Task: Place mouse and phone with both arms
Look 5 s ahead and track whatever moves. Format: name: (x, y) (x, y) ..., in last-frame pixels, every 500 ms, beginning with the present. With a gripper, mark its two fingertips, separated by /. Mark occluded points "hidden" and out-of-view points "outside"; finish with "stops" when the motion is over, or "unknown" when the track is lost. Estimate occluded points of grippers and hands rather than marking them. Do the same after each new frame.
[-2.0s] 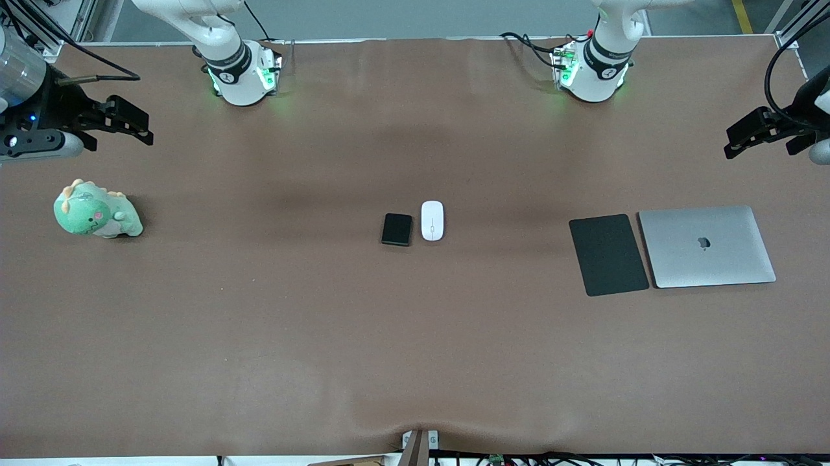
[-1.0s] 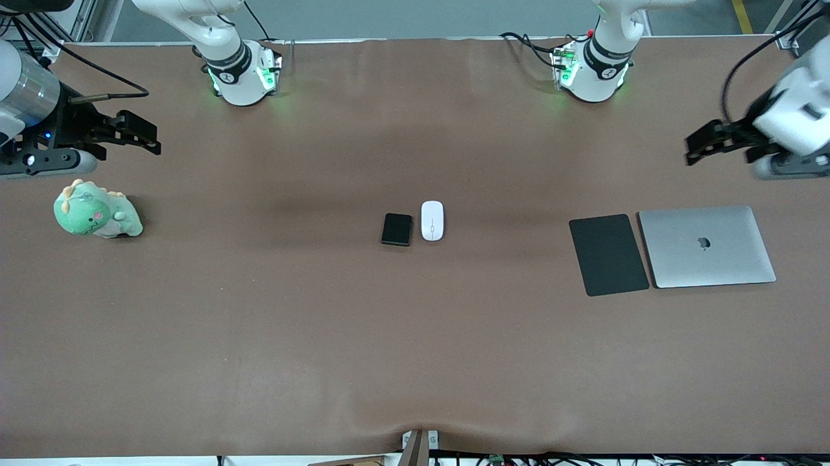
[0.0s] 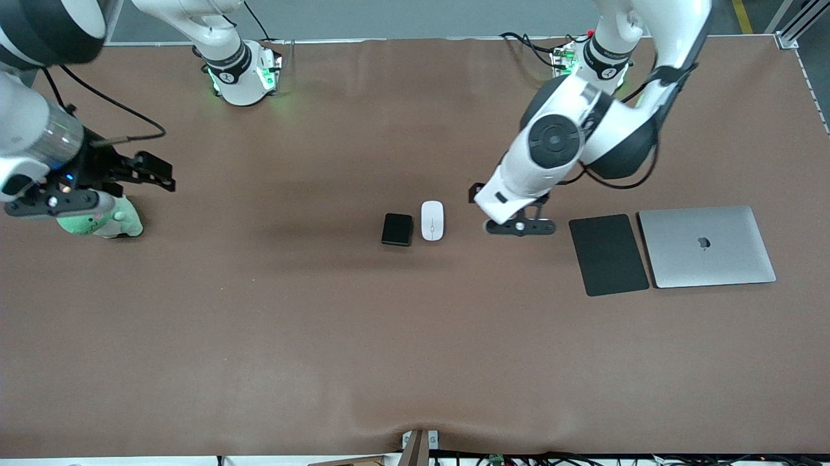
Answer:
white computer mouse: (432, 220) hidden hidden hidden hidden hidden hidden (570, 249) (607, 253) (617, 257) (612, 260)
robot's left gripper: (482, 202)/(522, 203) (437, 211)/(473, 210) (422, 220)/(455, 218) (418, 219)/(449, 217) (419, 220)/(445, 219) (432, 230)/(453, 228) (489, 246)/(512, 243) (560, 252)/(583, 250) (599, 255)/(621, 255) (603, 259)/(625, 260) (601, 264)/(635, 264)
robot's right gripper: (124, 192)/(173, 186) (167, 218)/(211, 215) (201, 225)/(239, 224) (245, 227)/(285, 226) (293, 213)/(332, 217) (314, 221)/(350, 226) (338, 225)/(374, 228) (374, 229)/(408, 231) (375, 239)/(409, 240) stops

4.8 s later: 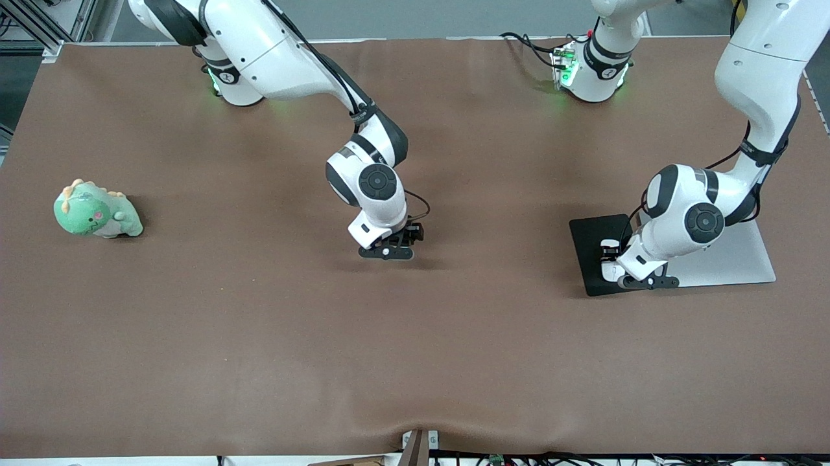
small black phone: (397, 229) (397, 229) (397, 229) (402, 236) (328, 246) (241, 256) (176, 261) (165, 256) (162, 250) stops
robot's left gripper: (599, 260)/(627, 261) (619, 265)/(657, 265) (673, 246)/(720, 242) (696, 215)/(750, 209) (699, 195)/(754, 188) (700, 185)/(756, 178) (698, 180)/(754, 173) (697, 173)/(753, 166) stops
robot's right gripper: (379, 240)/(412, 241) (380, 239)/(412, 240) (382, 236)/(414, 239) (383, 240)/(409, 242) (328, 266)/(358, 273) (192, 281)/(223, 288) (155, 272)/(184, 275) (150, 265)/(177, 266) (150, 258)/(176, 259) stops

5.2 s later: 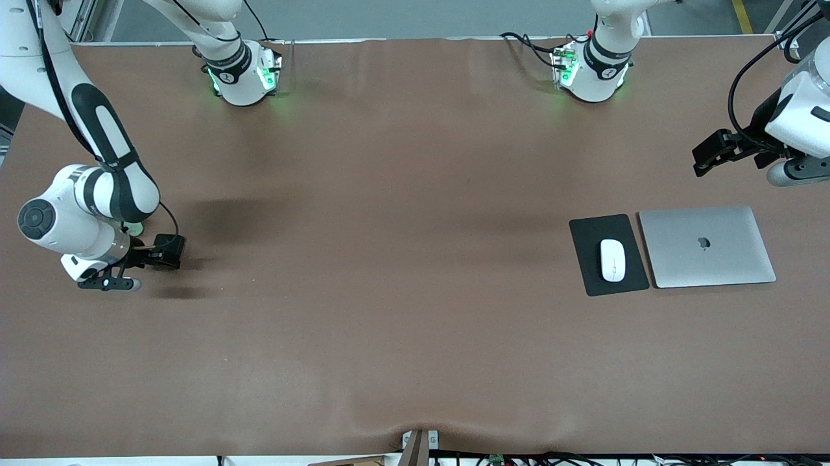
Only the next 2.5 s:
robot's left gripper: (699, 172)/(755, 164) (708, 172)/(764, 163) (708, 170)/(764, 161) (712, 166)/(769, 157) (709, 164)/(767, 155) (705, 156)/(764, 148)
robot's right gripper: (144, 265)/(176, 265) (129, 260)/(167, 258) (114, 224)/(159, 218) (67, 162)/(120, 159) (58, 149)/(112, 146) (67, 164)/(120, 162)

